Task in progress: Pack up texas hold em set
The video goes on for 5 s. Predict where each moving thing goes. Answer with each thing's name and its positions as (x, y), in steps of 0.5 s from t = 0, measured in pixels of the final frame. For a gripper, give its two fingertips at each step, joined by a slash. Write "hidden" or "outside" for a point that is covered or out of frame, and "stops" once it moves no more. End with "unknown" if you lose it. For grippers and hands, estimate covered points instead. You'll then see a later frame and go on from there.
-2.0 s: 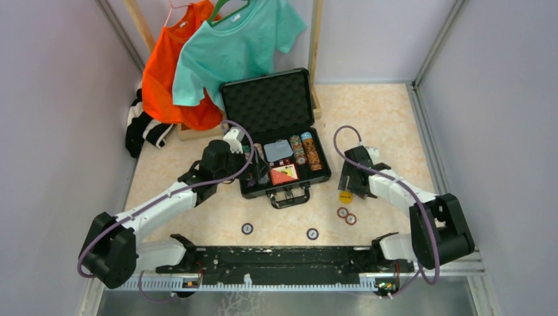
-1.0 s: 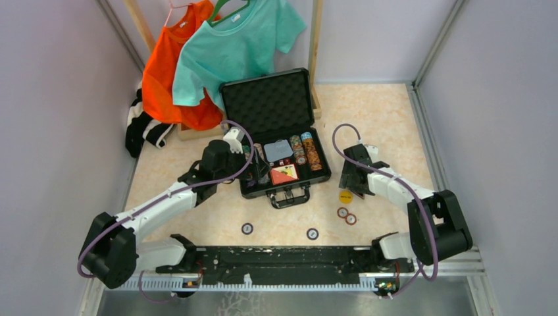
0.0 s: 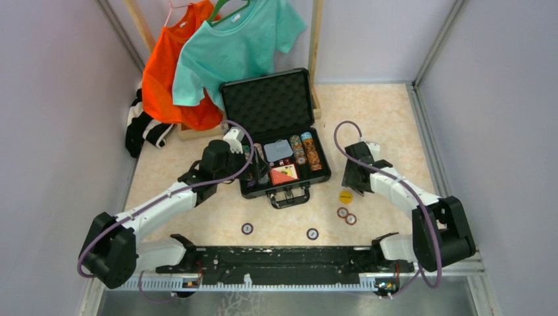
black and red triangular button: (358, 191) (342, 170) hidden hidden (275, 150) stops
robot's left gripper: (252, 165)/(270, 167) (252, 165)/(270, 166) (244, 162)/(264, 162) (228, 162)/(249, 158) (226, 166)/(247, 162) stops
robot's right gripper: (350, 184)/(364, 187) (335, 164)/(350, 166) (304, 147)/(318, 146) (276, 146)/(290, 144) (265, 150)/(279, 146) (264, 153)/(286, 147) (317, 137)/(342, 138) (340, 157)/(364, 161) (348, 157)/(370, 165) (353, 157)/(373, 165) (357, 157)/(374, 164)

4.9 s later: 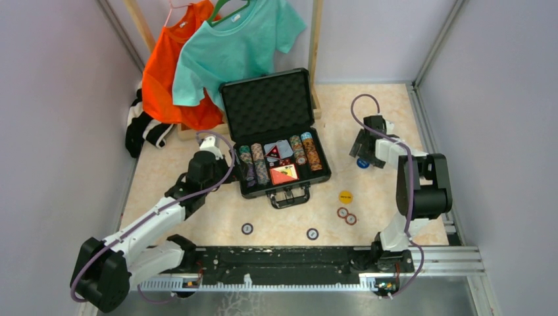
blue round button: (363, 162) (363, 162) (363, 162) (361, 164) (359, 164) (354, 159) (338, 152) (308, 150) (290, 152) (287, 156) (288, 157)
robot's right gripper: (356, 157)/(374, 164) (355, 158)/(373, 164) (355, 159)/(370, 164) (357, 160)/(368, 164) (355, 164)/(366, 167) (352, 156)/(363, 159) (334, 148)/(346, 149) (301, 149)/(313, 148) (281, 147)/(293, 145) (278, 148)/(291, 146) (285, 153)/(303, 149)

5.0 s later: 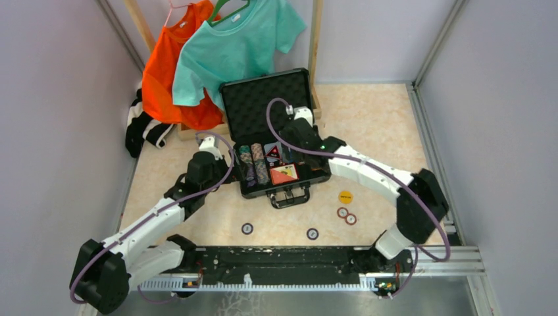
yellow round button: (345, 197) (345, 197) (345, 197) (345, 197) (345, 197) (345, 197) (345, 197) (339, 184) (330, 168) (311, 157) (291, 150)
robot's right gripper: (287, 154)/(305, 150) (319, 181)/(340, 181) (335, 193)/(355, 196) (335, 194)/(355, 197) (337, 193)/(353, 196) (339, 194)/(352, 196) (340, 194)/(352, 196) (336, 181)/(348, 183) (326, 165)/(338, 166) (307, 154)/(319, 153) (284, 150)/(295, 148)

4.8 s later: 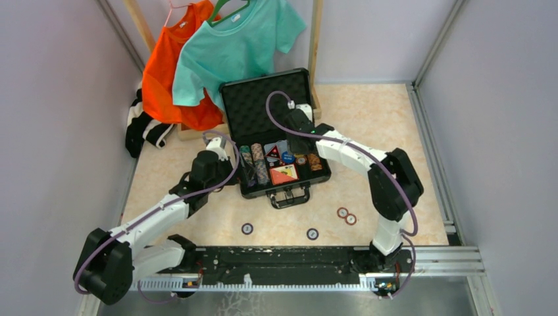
yellow round button: (298, 150) (278, 151) (272, 158) stops
robot's right gripper: (293, 150)/(304, 149) (274, 150)/(285, 148) (264, 158)/(279, 154) (276, 159)/(295, 154) (326, 190)/(347, 190) (335, 204)/(354, 207) (337, 209)/(355, 214) (337, 209)/(353, 212) (332, 205)/(346, 208) (332, 202)/(347, 205) (339, 203)/(353, 207)

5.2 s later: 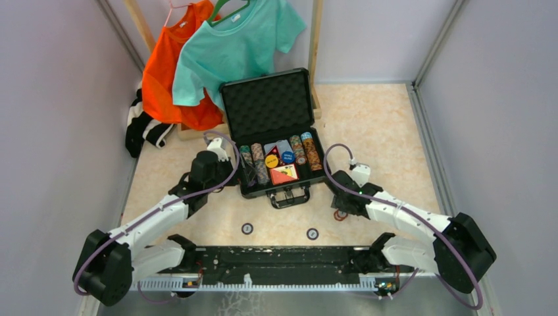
robot's right gripper: (339, 203)/(351, 206) (339, 206)/(349, 209) (335, 207)/(345, 210) (334, 207)/(354, 211) (334, 204)/(355, 206) (332, 208)/(351, 209) (330, 209)/(347, 209) stops

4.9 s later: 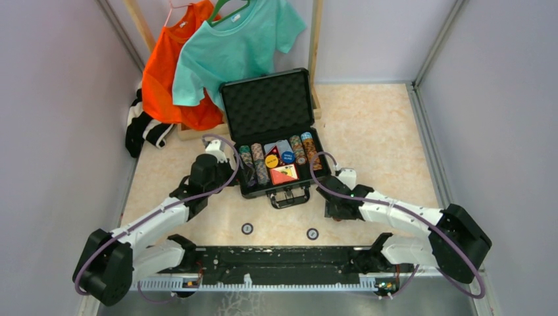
robot's left gripper: (233, 170)/(253, 169) (233, 170)/(253, 169) (233, 170)/(253, 169) (234, 170)/(253, 169) (233, 170)/(253, 169) (232, 170)/(252, 169) (233, 171)/(253, 170) (263, 149)/(278, 148) (277, 164)/(287, 160) (284, 165)/(294, 160) (286, 170)/(294, 166)
robot's right gripper: (331, 212)/(344, 213) (332, 214)/(346, 215) (333, 212)/(343, 213) (332, 209)/(341, 210) (319, 191)/(328, 191) (292, 161)/(301, 160) (295, 159)/(304, 158) (298, 167)/(308, 165) (299, 168)/(308, 165) (292, 172)/(301, 168) (290, 173)/(299, 169)

